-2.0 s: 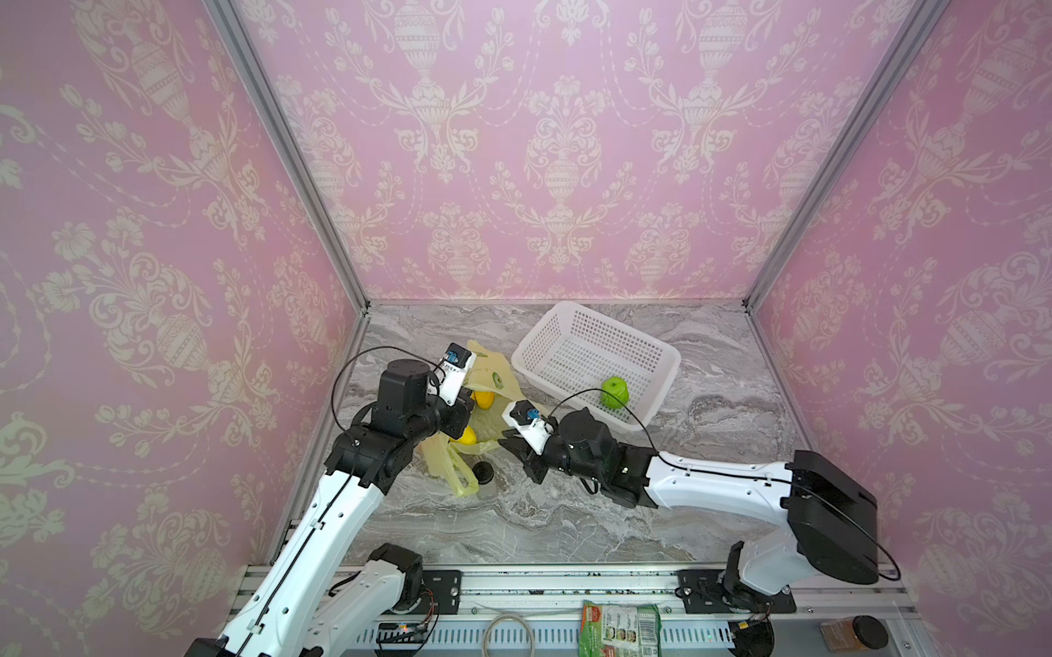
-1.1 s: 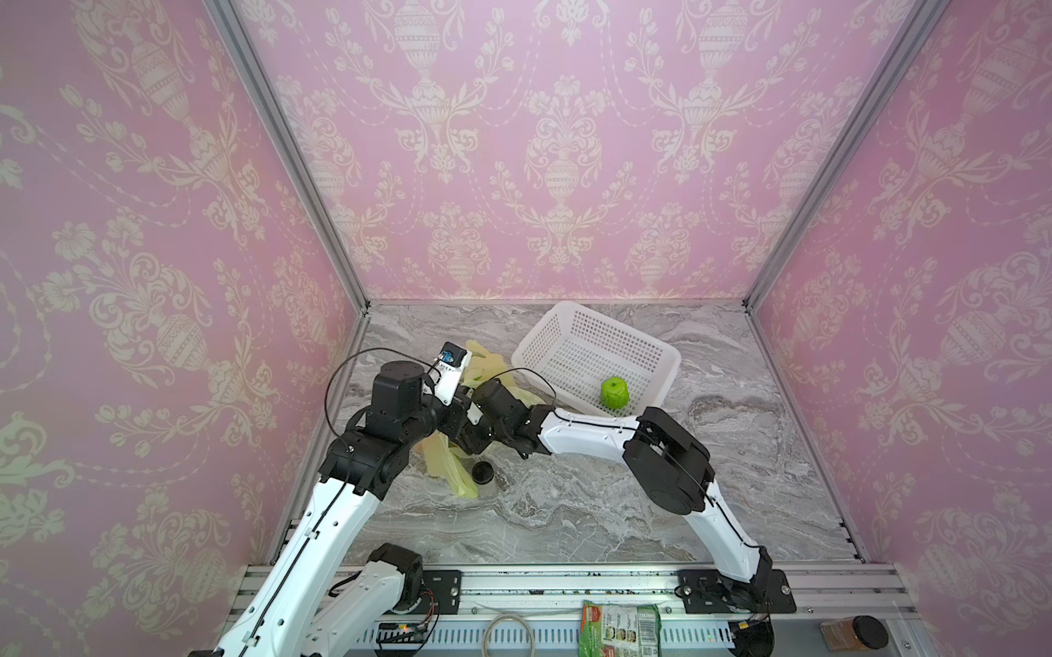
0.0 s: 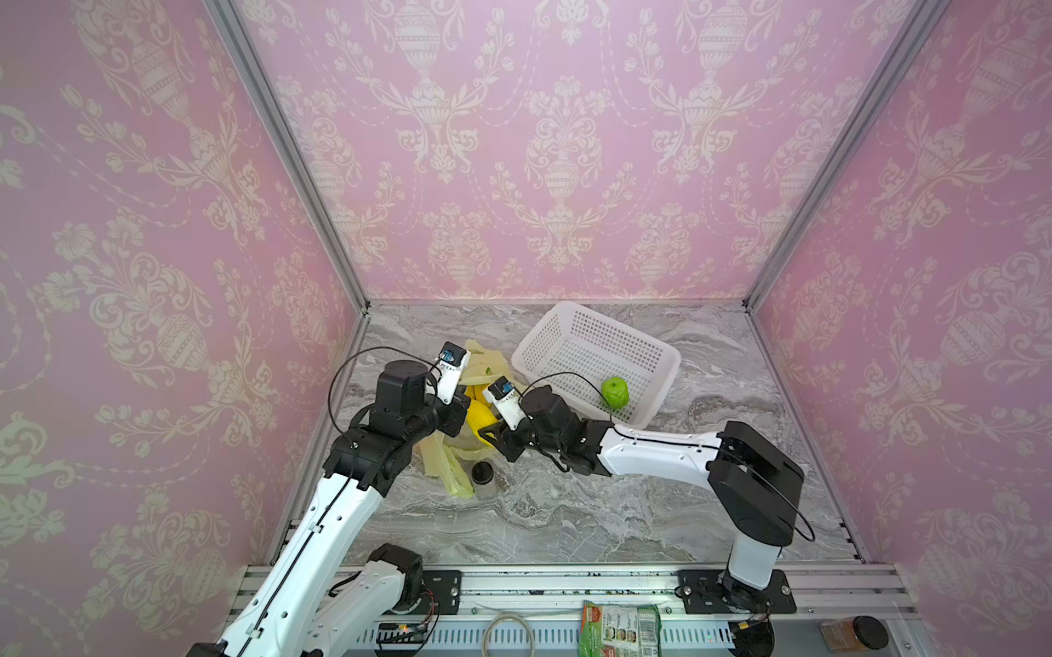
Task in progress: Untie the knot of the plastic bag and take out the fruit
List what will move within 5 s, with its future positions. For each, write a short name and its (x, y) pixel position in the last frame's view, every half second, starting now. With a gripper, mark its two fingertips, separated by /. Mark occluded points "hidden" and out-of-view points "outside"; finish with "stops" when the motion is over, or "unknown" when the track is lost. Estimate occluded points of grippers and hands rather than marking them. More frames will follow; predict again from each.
green apple: (613, 393) (613, 393) (613, 394) (621, 398) (630, 402) hidden (644, 396) stops
yellow oblong mango: (482, 417) (541, 398) (598, 368) (599, 366) (586, 374) (591, 378) stops
robot's right gripper: (479, 432)/(488, 423) (528, 424)/(537, 414) (608, 364)/(618, 364) (584, 374)/(593, 375) (580, 379)/(603, 381) (589, 377)/(616, 371) (509, 464)/(528, 428) (472, 450)/(488, 425) (448, 432)/(466, 414) (425, 436)/(450, 417) (407, 439)/(431, 423)

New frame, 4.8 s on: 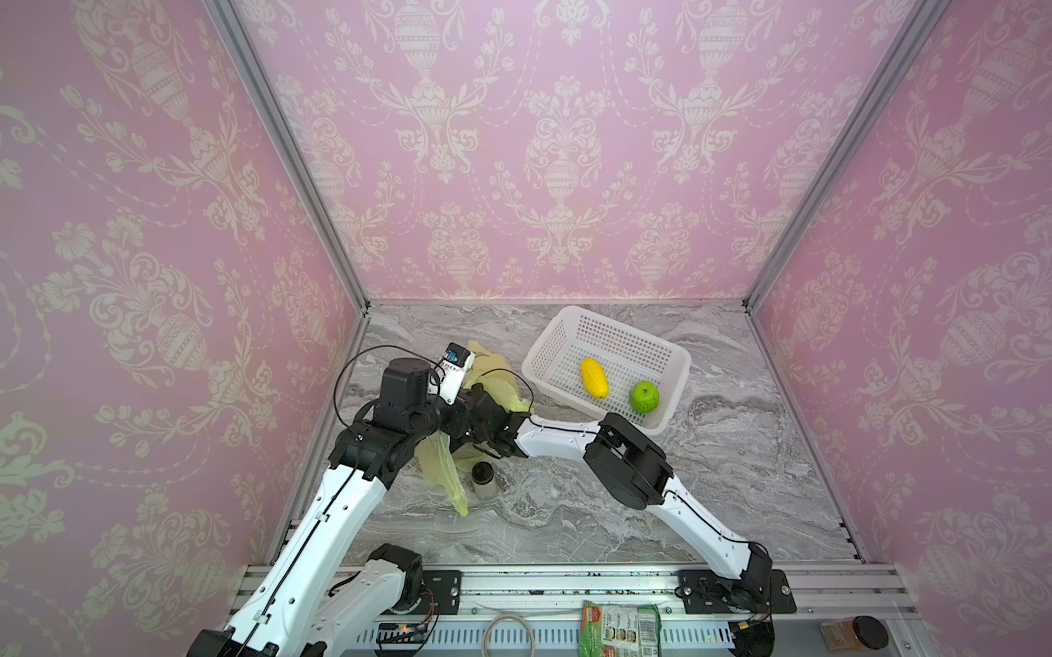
yellow-green plastic bag: (468, 417) (468, 416) (476, 416) (483, 418) (492, 421) stops
red apple: hidden hidden (460, 434) (476, 436) (477, 447) (511, 440) (623, 378) hidden hidden (620, 379) (620, 379)
robot's right gripper: (413, 442)/(438, 425) (408, 431)/(423, 423) (448, 422)/(461, 417) (466, 426)/(477, 415) (454, 453)/(467, 437) (494, 444)/(508, 421) (606, 368)/(630, 362) (615, 356)/(636, 357) (599, 363)/(628, 364) (603, 364)/(628, 360) (497, 450)/(510, 431)

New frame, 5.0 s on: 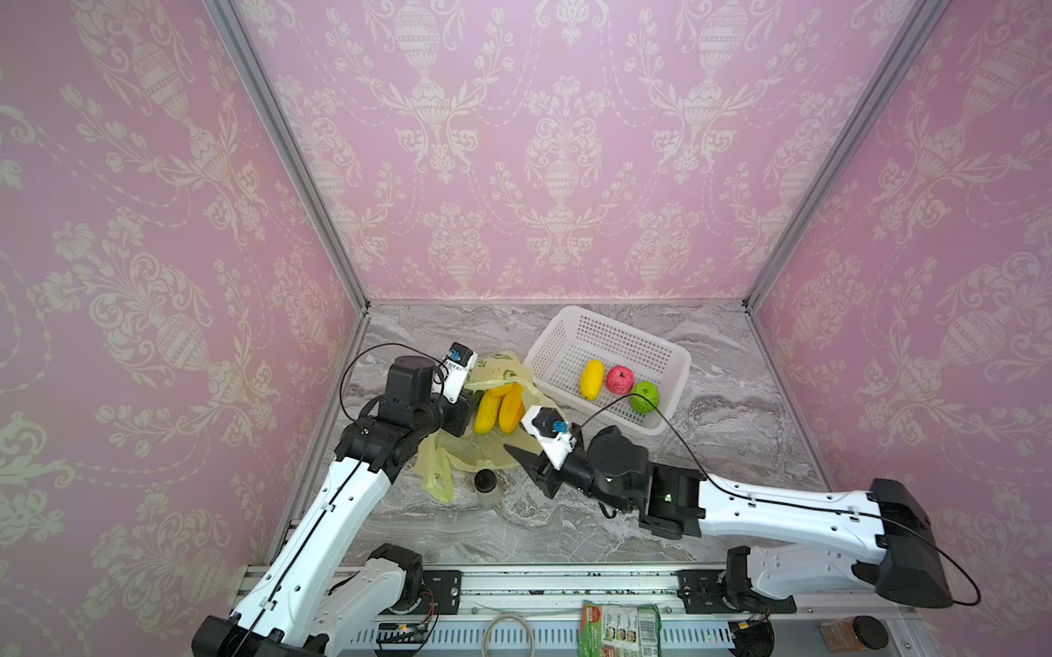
long orange papaya: (511, 409) (507, 417) (506, 414) (505, 403) (493, 397) hidden hidden hidden hidden (524, 425) (523, 429)
yellow oblong mango: (487, 412) (487, 410) (487, 409) (488, 406) hidden hidden hidden hidden (503, 427) stops
green-orange mango: hidden (467, 406) (467, 406) hidden hidden hidden hidden (480, 434) stops
robot's left gripper: (470, 394)/(471, 394) (450, 380)/(451, 380) (457, 385)/(458, 385) (465, 390)/(466, 390) (470, 389)/(471, 389) (476, 390)/(477, 390) (491, 397)/(492, 398) (495, 398)/(496, 399) (489, 394)/(490, 395) (478, 392)/(478, 393) (476, 393)/(477, 393)
robot's right gripper: (505, 445)/(519, 426) (458, 443)/(466, 434) (470, 441)/(477, 433) (468, 426)/(479, 416) (470, 401)/(495, 389) (479, 388)/(513, 375) (491, 399)/(526, 388) (491, 383)/(528, 378) (501, 381)/(518, 379) (507, 395)/(525, 390) (501, 406)/(518, 399)

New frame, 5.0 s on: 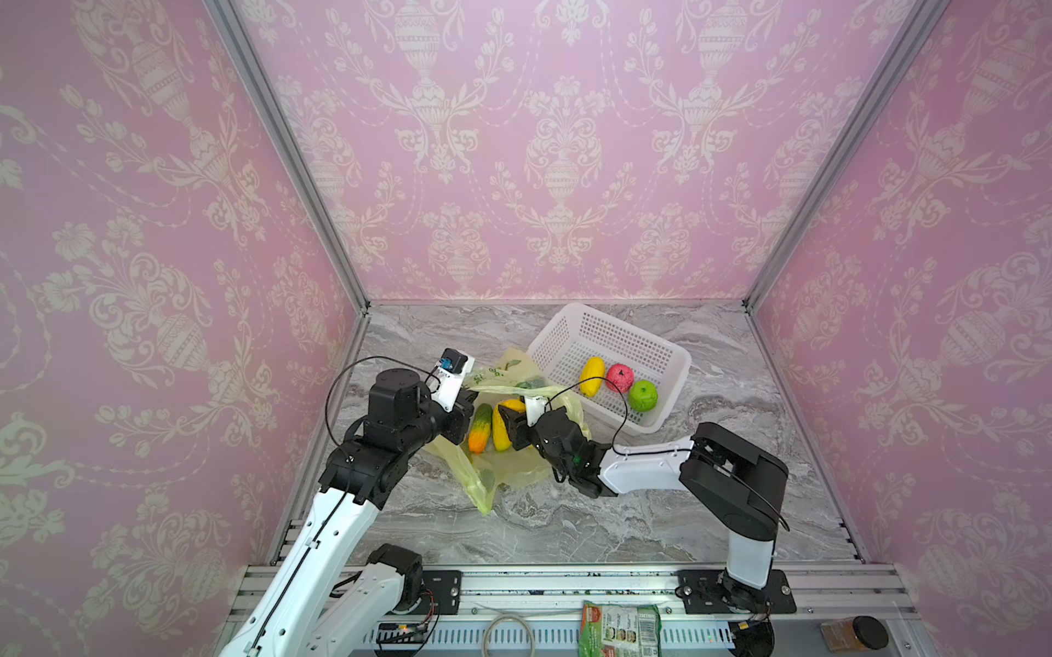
yellow-green plastic bag: (506, 430) (508, 436) (512, 437) (515, 437) (515, 437) (515, 437) (515, 437) (513, 437) (511, 437) (505, 428) (492, 400)
round yellow fruit: (513, 412) (506, 428) (532, 437) (597, 410) (631, 387) (620, 396) (616, 399) (625, 399) (625, 399) (625, 399) hidden
long orange papaya: (523, 429) (527, 443) (530, 444) (531, 443) (531, 443) (531, 443) (531, 443) (530, 443) (529, 444) (524, 436) (511, 407)
yellow oblong mango: (501, 429) (505, 442) (509, 441) (510, 440) (510, 440) (510, 440) (510, 440) (510, 440) (509, 441) (504, 433) (493, 406)
green-orange mango: (480, 429) (484, 440) (488, 441) (488, 440) (488, 440) (488, 440) (488, 440) (488, 440) (488, 440) (484, 432) (473, 406)
robot's left gripper: (476, 393)/(477, 393) (473, 392)/(474, 393) (472, 392)/(473, 392) (471, 393)/(472, 394) (471, 394)/(472, 394) (471, 394)/(472, 394) (471, 394)/(472, 394) (471, 394)/(472, 394) (468, 393)/(469, 393) (459, 374)/(460, 375) (447, 316)/(448, 316)
robot's right gripper: (501, 406)/(518, 399) (494, 423)/(508, 408) (506, 439)/(517, 421) (638, 380)/(657, 377) (623, 369)/(641, 372) (613, 379)/(632, 384) (613, 374)/(642, 382) (601, 383)/(634, 375) (531, 431)/(556, 398) (494, 399)/(511, 384) (492, 318)/(493, 317)

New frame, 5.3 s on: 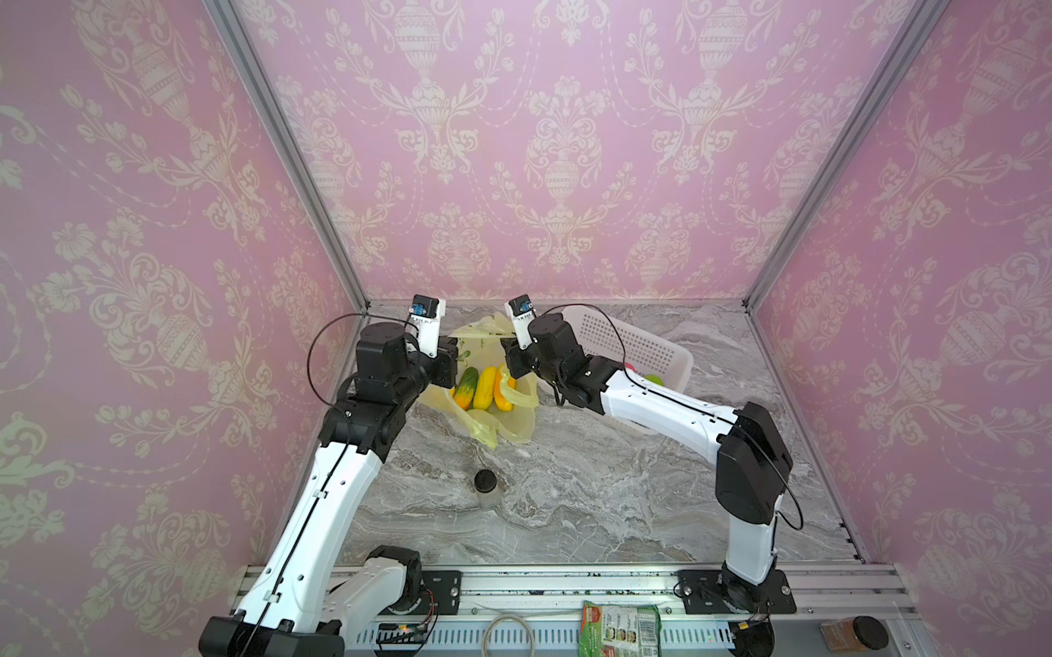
yellow-green plastic bag: (483, 381) (494, 398) stops
long orange papaya: (503, 388) (505, 388) (505, 388) (505, 388) hidden (506, 384) (512, 387) (514, 388) (526, 388) (593, 375) (622, 365)
robot's left gripper: (454, 339)/(455, 339) (471, 364)/(472, 364) (479, 367)/(480, 368) stops
robot's right gripper: (503, 340)/(512, 336) (533, 374)/(563, 356) (504, 417)/(517, 406) (483, 411)/(497, 401) (493, 404)/(513, 394) (493, 406)/(518, 394) (505, 411)/(517, 405) (509, 411)/(520, 404) (526, 421)/(536, 413) (578, 414)/(588, 407) (625, 376)/(635, 378)

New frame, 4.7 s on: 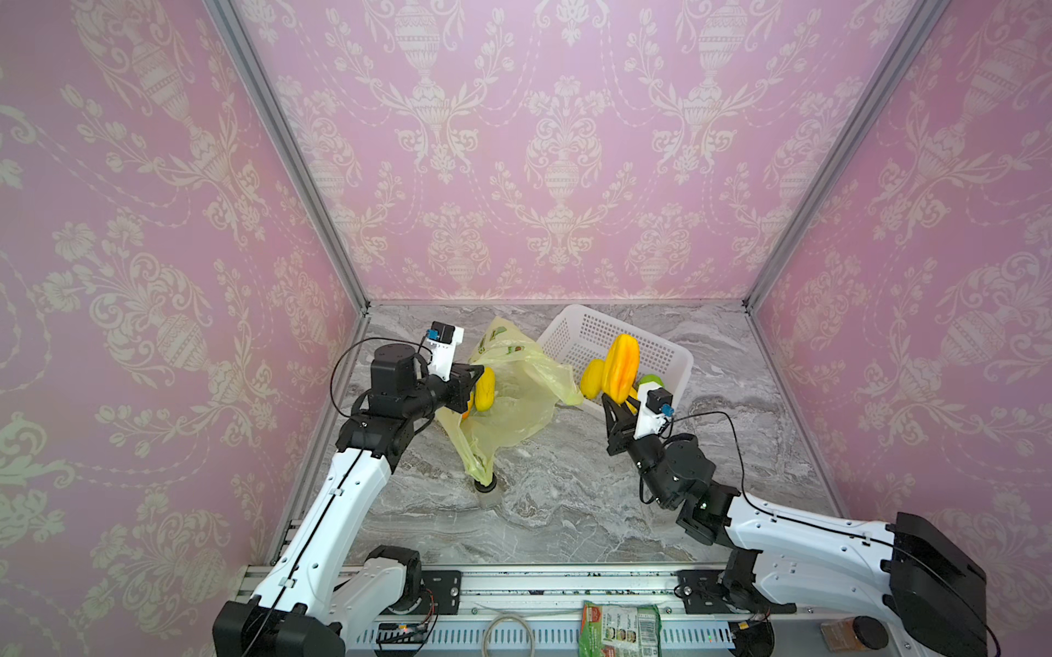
long orange papaya: (620, 370) (623, 363) (614, 374) (603, 391) stops
robot's right gripper: (605, 395)/(617, 392) (611, 376)/(621, 378) (599, 376)/(618, 382) (612, 378)/(638, 385) (576, 408)/(599, 394) (495, 432)/(515, 413) (473, 422)/(497, 408) (462, 423)/(493, 407) (470, 392)/(501, 385) (476, 397)/(490, 393) (496, 399)/(506, 393)

